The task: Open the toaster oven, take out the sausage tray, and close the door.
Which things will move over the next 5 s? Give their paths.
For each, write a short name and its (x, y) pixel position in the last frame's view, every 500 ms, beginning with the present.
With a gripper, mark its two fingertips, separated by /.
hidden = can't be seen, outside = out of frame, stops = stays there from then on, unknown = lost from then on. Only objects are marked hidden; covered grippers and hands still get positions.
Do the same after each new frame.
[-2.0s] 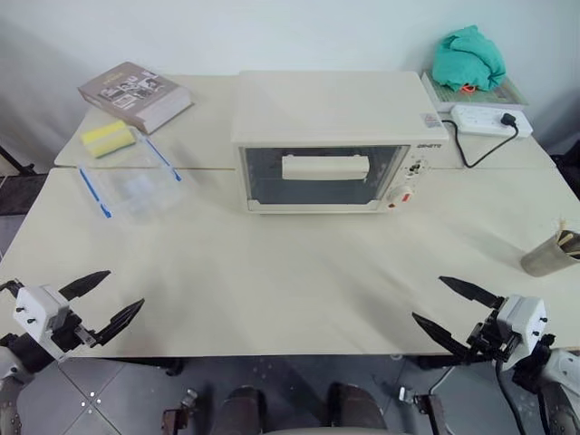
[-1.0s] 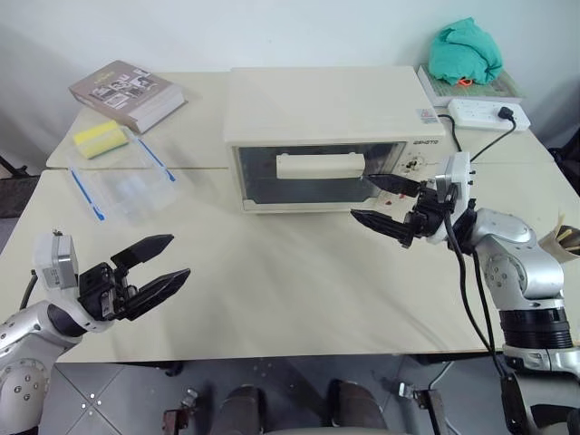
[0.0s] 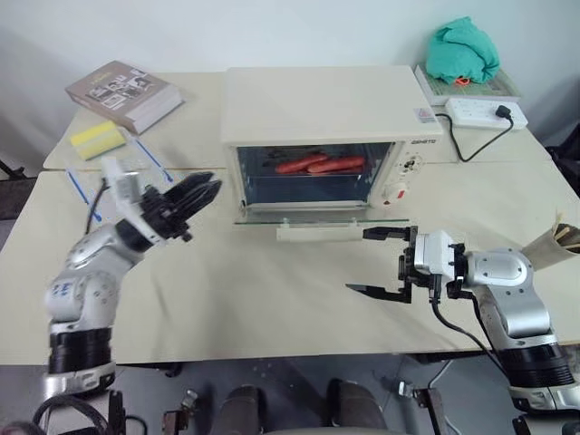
glass oven door with white handle: (316, 220) (323, 230) (319, 243) (313, 248) (307, 248) stops
red sausage: (302, 163) (310, 164) (308, 163) (302, 163) (296, 163) (295, 163) (294, 161) (291, 160) stops
red sausage: (336, 164) (345, 165) (342, 165) (335, 164) (329, 163) (328, 163) (327, 160) (323, 161) (319, 162) (323, 163) (324, 158)
left gripper: (213, 173)/(222, 181) (266, 209)/(267, 212) (252, 228)/(259, 241) (232, 235)/(248, 261) (196, 232)/(221, 263) (192, 231)/(220, 261) (194, 227)/(223, 258) stops
right gripper: (358, 233)/(345, 285) (370, 247)/(360, 295) (365, 222)/(349, 266) (333, 172)/(311, 215) (318, 173)/(308, 201) (317, 167)/(309, 192) (311, 164)/(308, 180) (308, 164)/(306, 175) (307, 162)/(308, 170) (309, 170)/(307, 180) (312, 166)/(309, 177)

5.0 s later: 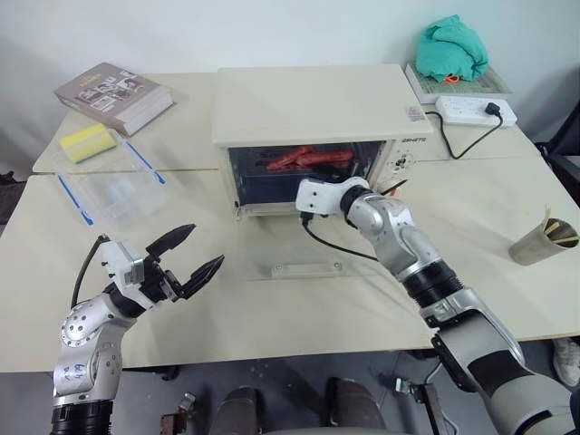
red sausage: (290, 158) (280, 151) (274, 148) stops
right gripper: (312, 166)/(309, 177) (309, 166)/(307, 176) (306, 165)/(305, 176) (306, 162)/(305, 176) (305, 169)/(304, 177) (304, 174)/(305, 182) (302, 167)/(304, 177) (300, 161)/(303, 172) (301, 167)/(302, 173) stops

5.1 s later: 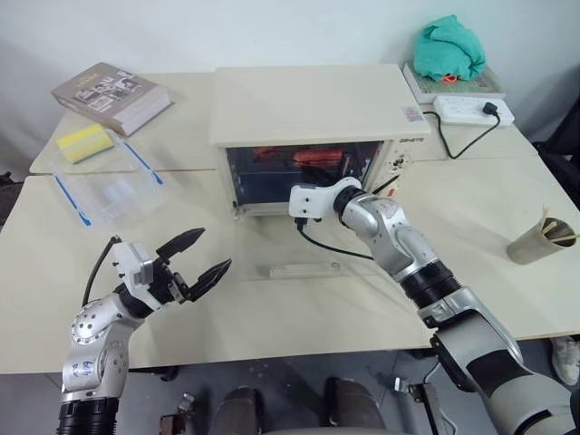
glass oven door with white handle: (303, 248) (303, 248) (307, 249) (316, 250) stops
metal baking tray: (300, 155) (300, 166) (304, 182) (316, 200) (322, 204) (323, 203) (325, 204) (323, 207) (316, 218) (310, 229) (292, 233)
red sausage: (276, 146) (278, 157) (282, 175) (294, 193) (301, 197) (300, 196) (310, 208) (322, 225) (318, 235) (313, 244) (297, 247)
red sausage: (321, 156) (324, 170) (331, 191) (347, 211) (355, 214) (355, 211) (360, 217) (362, 225) (358, 232) (353, 239) (337, 239)
left gripper: (205, 228)/(231, 259) (209, 224)/(235, 255) (209, 221)/(234, 249) (213, 219)/(232, 235) (236, 217)/(248, 220) (257, 216)/(263, 217) (266, 214)/(269, 217) (271, 219)/(274, 222) (273, 223)/(273, 228) (276, 228)/(273, 234) (261, 229)/(257, 235)
right gripper: (300, 167)/(301, 170) (303, 183)/(304, 187) (310, 206)/(311, 210) (324, 227)/(325, 231) (332, 231)/(333, 234) (333, 228)/(334, 231) (337, 232)/(337, 235) (338, 235)/(338, 241) (335, 242)/(333, 253) (331, 248)/(327, 265) (343, 246)/(335, 293)

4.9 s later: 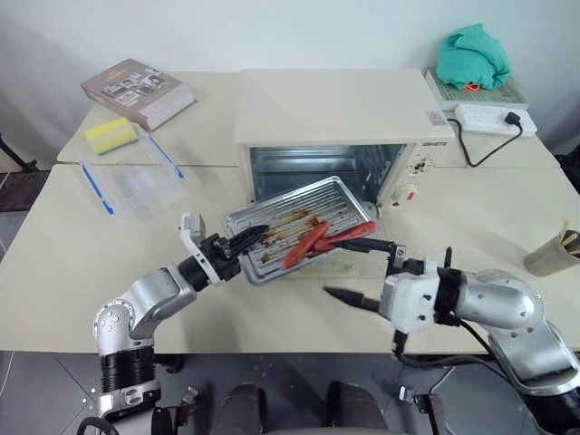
glass oven door with white handle: (321, 249) (317, 248) (317, 248) (317, 241) (316, 232) (314, 178) (314, 178) (319, 177) (324, 177) (327, 177) (303, 176)
metal baking tray: (300, 230) (259, 242) (174, 272) (142, 265) (130, 259) (159, 271) (248, 284) (270, 281) (292, 278) (309, 276) (294, 275)
red sausage: (305, 245) (265, 258) (188, 283) (159, 273) (148, 266) (171, 281) (250, 304) (271, 300) (291, 297) (306, 295) (292, 294)
red sausage: (345, 237) (305, 249) (227, 260) (196, 244) (185, 237) (214, 260) (295, 296) (311, 298) (328, 300) (342, 301) (326, 299)
left gripper: (269, 227)/(266, 233) (227, 239)/(224, 246) (144, 277)/(144, 285) (115, 278)/(117, 285) (105, 275)/(108, 282) (130, 276)/(130, 284) (213, 277)/(210, 285) (237, 272)/(234, 278) (262, 266)/(258, 272) (283, 261)/(275, 268) (208, 258)/(223, 265)
right gripper: (330, 243)/(323, 288) (394, 257)/(384, 310) (436, 249)/(433, 256) (411, 250)/(411, 253) (385, 245)/(385, 248) (395, 200)/(394, 203) (411, 242)/(400, 268) (422, 258)/(409, 293) (434, 274)/(418, 317) (440, 287)/(422, 337) (429, 282)/(414, 333)

